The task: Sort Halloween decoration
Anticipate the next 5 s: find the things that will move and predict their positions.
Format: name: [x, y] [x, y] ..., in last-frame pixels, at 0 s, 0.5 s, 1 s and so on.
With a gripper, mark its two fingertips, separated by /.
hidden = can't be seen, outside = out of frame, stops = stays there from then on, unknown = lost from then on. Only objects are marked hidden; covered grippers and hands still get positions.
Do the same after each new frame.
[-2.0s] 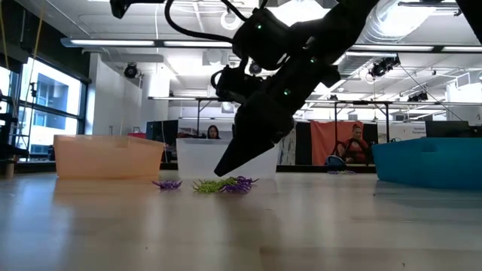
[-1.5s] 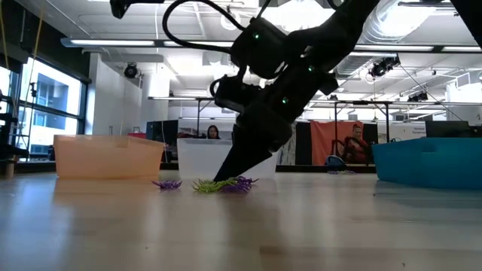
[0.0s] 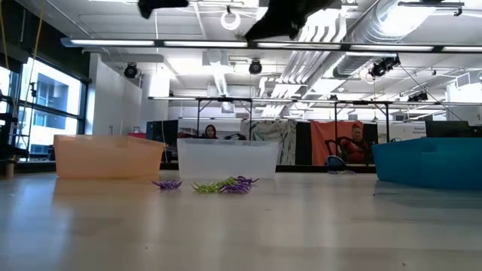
green toy spider: [240, 38] [237, 27] [233, 18] [234, 19] [233, 23] [182, 65] [140, 102] hidden hidden hidden hidden
robot's left gripper: [190, 4]/outside [226, 29]/[228, 16] [234, 27]/[237, 12] [236, 22]/[237, 17] [234, 27]/[234, 27] [172, 54]/[172, 54] [134, 126]/[134, 126] [124, 158]/[124, 158] [125, 155]/[131, 154] [158, 84]/[166, 71] [162, 29]/[166, 8]
robot's right gripper: [246, 39]/[246, 39] [244, 29]/[244, 29] [240, 19]/[240, 19] [240, 20]/[240, 20] [241, 20]/[241, 20] [274, 26]/[284, 30] [276, 40]/[286, 45] [276, 39]/[287, 46] [275, 39]/[286, 47] [272, 29]/[278, 43] [303, 34]/[302, 55]

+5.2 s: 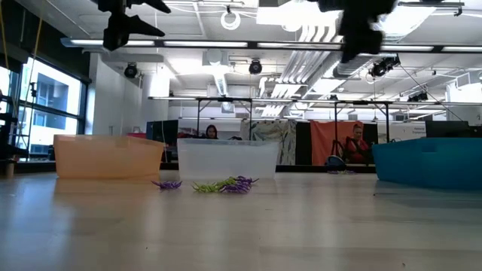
robot's left gripper: [164, 35]/[169, 15] [166, 41]/[170, 22] [166, 41]/[170, 22] [166, 41]/[170, 22] [178, 24]/[180, 3] [180, 18]/outside stops
robot's right gripper: [341, 36]/[343, 62] outside outside outside outside outside outside outside outside outside outside

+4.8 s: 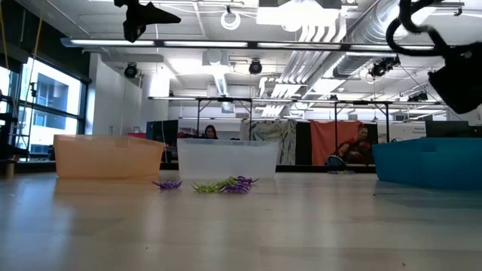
green toy spider: hidden [461, 83] [297, 3] hidden hidden hidden hidden hidden [148, 85] hidden hidden
robot's left gripper: [181, 20]/outside [191, 12]/outside outside outside outside outside outside outside [145, 86]/[145, 86] [117, 136]/[117, 136] [118, 163]/[118, 163]
robot's right gripper: outside outside [315, 8]/[315, 8] outside outside outside outside outside [308, 1]/[316, 23] [308, 12]/[316, 30] [306, 14]/[314, 32]

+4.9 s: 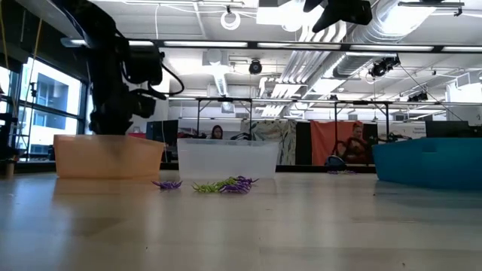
robot's left gripper: [118, 161]/[118, 161] [111, 157]/[112, 157] [144, 86]/[149, 78] outside [176, 13]/outside stops
robot's right gripper: [306, 14]/[314, 32] [305, 14]/[314, 31] [300, 15]/[310, 31] [292, 22]/[303, 35] [317, 93]/[330, 98] [336, 141]/[350, 142] [337, 168]/[350, 169] [342, 171]/[350, 171] [346, 172]/[346, 172] [337, 151]/[337, 151] [336, 165]/[344, 166]

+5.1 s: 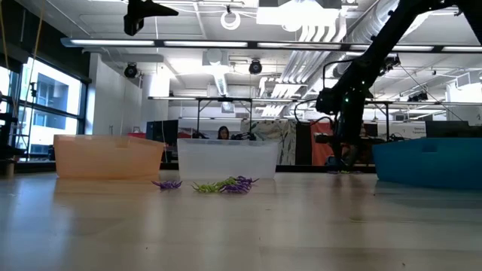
green toy spider: [345, 172] [345, 172] [344, 167] [329, 148] hidden hidden hidden hidden hidden hidden [165, 77]
robot's left gripper: [178, 14]/outside [178, 14]/outside [178, 15]/outside [178, 15]/outside [182, 23]/[185, 9] [218, 13]/outside outside outside outside [209, 12]/[209, 12] [128, 127]/[128, 127]
robot's right gripper: [337, 169]/[347, 170] [337, 173]/[346, 173] [343, 173]/[343, 173] [335, 162]/[335, 162] [268, 74]/[268, 74] outside outside outside outside outside/[251, 3] [253, 14]/[257, 31]

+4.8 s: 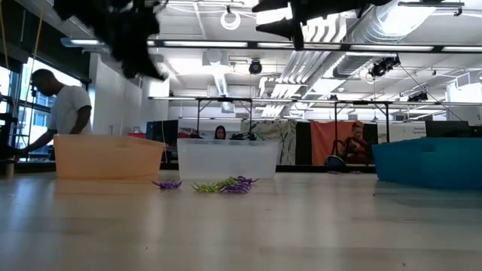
green toy spider: [226, 183] [226, 183] [226, 183] [226, 183] [226, 183] [226, 183] [226, 183] [226, 183] [225, 183] [225, 181] [226, 165]
green toy spider: [206, 187] [206, 187] [206, 187] [206, 187] [206, 187] [206, 187] [206, 187] [206, 187] [206, 187] [197, 188] [183, 189]
purple toy spider: [234, 188] [234, 188] [234, 188] [234, 188] [234, 188] [234, 188] [234, 188] [234, 188] [233, 188] [225, 189] [213, 189]
robot's left gripper: [163, 82]/[163, 82] [121, 150]/[121, 150] [111, 169]/[111, 169] [116, 148]/[120, 146] [154, 94]/[159, 83] [176, 7]/outside outside stops
robot's right gripper: [252, 11]/[256, 27] [253, 15]/[257, 32] [253, 16]/[257, 32] [253, 16]/[257, 32] [264, 6]/[265, 24] outside/[274, 5] [249, 20]/[257, 48] [219, 139]/[244, 153] [215, 178]/[243, 184] [220, 179]/[234, 182] [237, 160]/[237, 160]

